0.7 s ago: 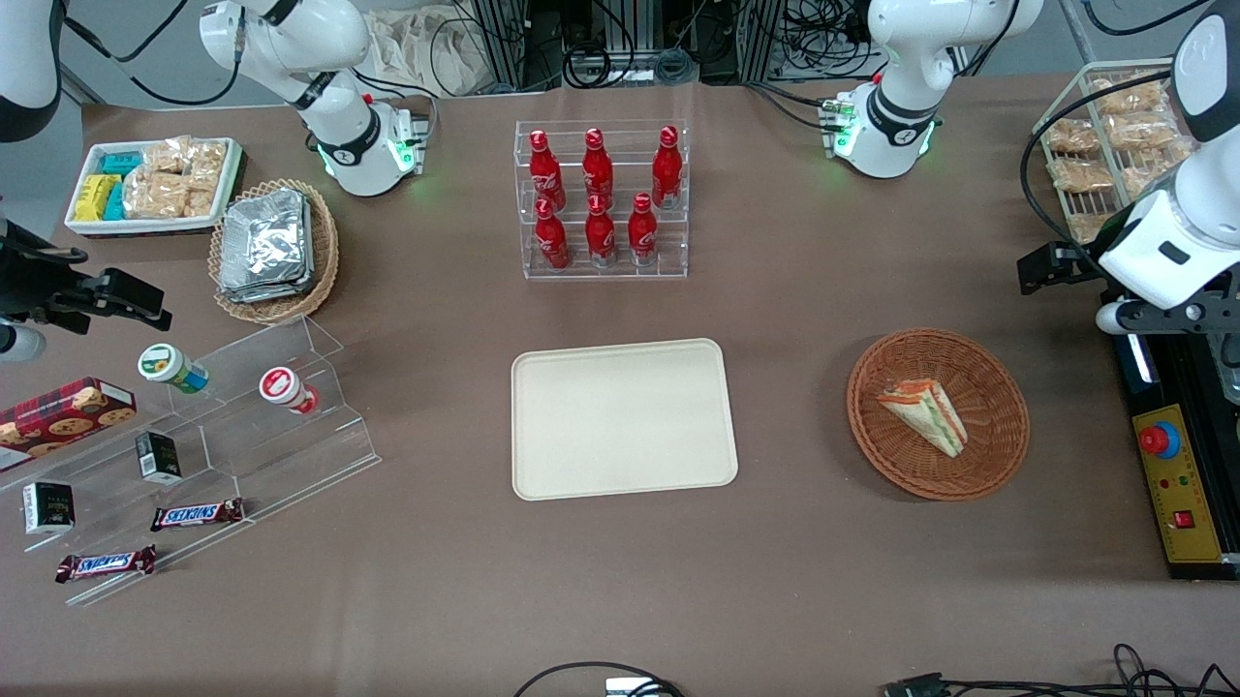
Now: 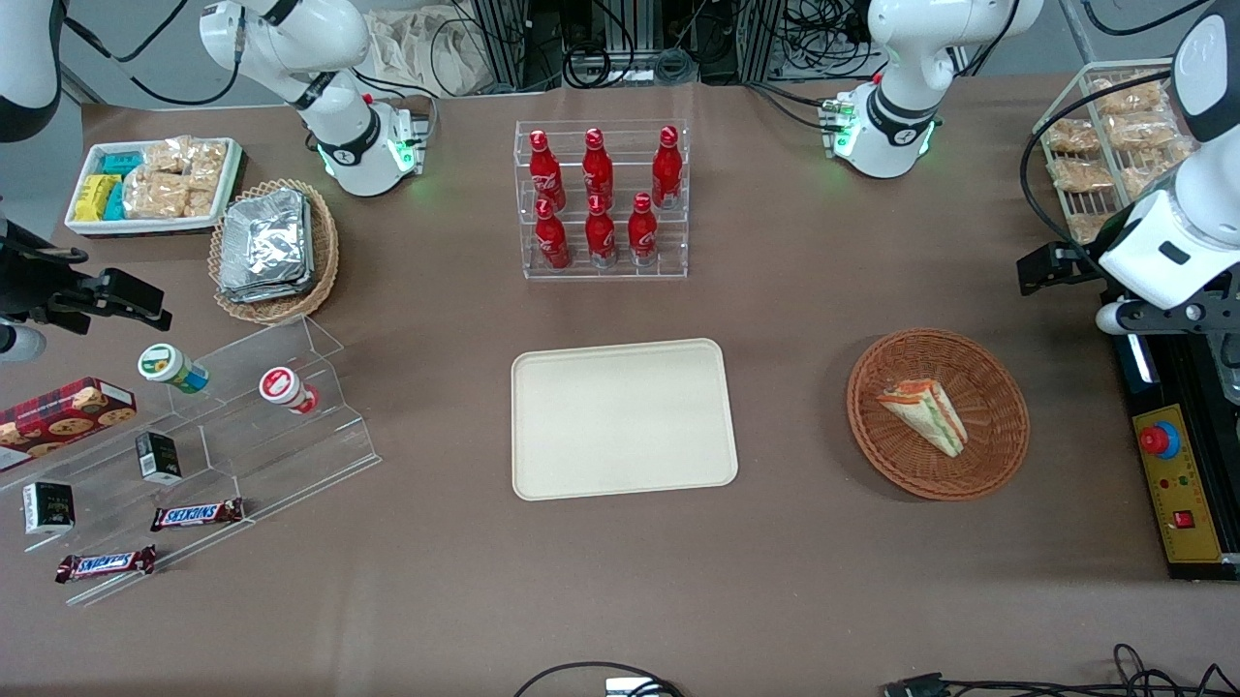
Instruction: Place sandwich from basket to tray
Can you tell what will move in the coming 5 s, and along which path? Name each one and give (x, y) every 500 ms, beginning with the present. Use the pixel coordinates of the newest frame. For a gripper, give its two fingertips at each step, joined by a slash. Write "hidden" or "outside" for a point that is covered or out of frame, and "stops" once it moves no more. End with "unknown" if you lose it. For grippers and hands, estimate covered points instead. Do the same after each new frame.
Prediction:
wrapped triangular sandwich: (926, 412) (926, 412) (926, 412) (926, 412) (926, 412) (926, 412) (926, 412) (929, 412) (934, 411) (936, 403) (837, 395)
gripper: (1026, 288)/(1106, 286) (1024, 295)/(1103, 292) (1007, 331)/(1074, 307) (970, 382)/(1022, 347) (942, 417)/(988, 383) (918, 431)/(959, 399) (905, 427)/(944, 395) (909, 419)/(932, 401) (929, 413)/(939, 405) (923, 402)/(937, 397) (823, 388)/(835, 387)

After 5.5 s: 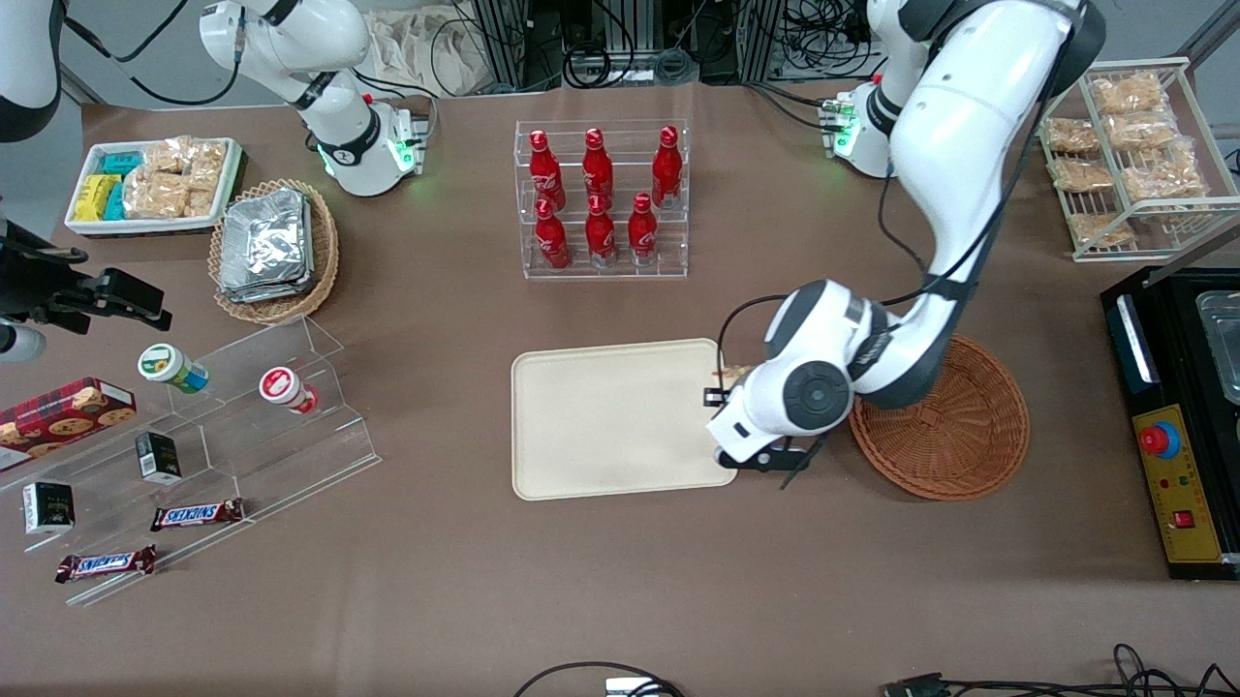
wrapped triangular sandwich: (734, 403) (700, 410) stops
gripper: (731, 400)/(742, 400) (697, 405)/(707, 406) (686, 403)/(716, 406) (700, 417)/(755, 419) (851, 382)/(918, 371) (978, 312)/(1055, 298) (1008, 302)/(1085, 292) (995, 284)/(1071, 274) (997, 277)/(1075, 274) (1005, 281)/(1084, 281) (1005, 283)/(1084, 283)

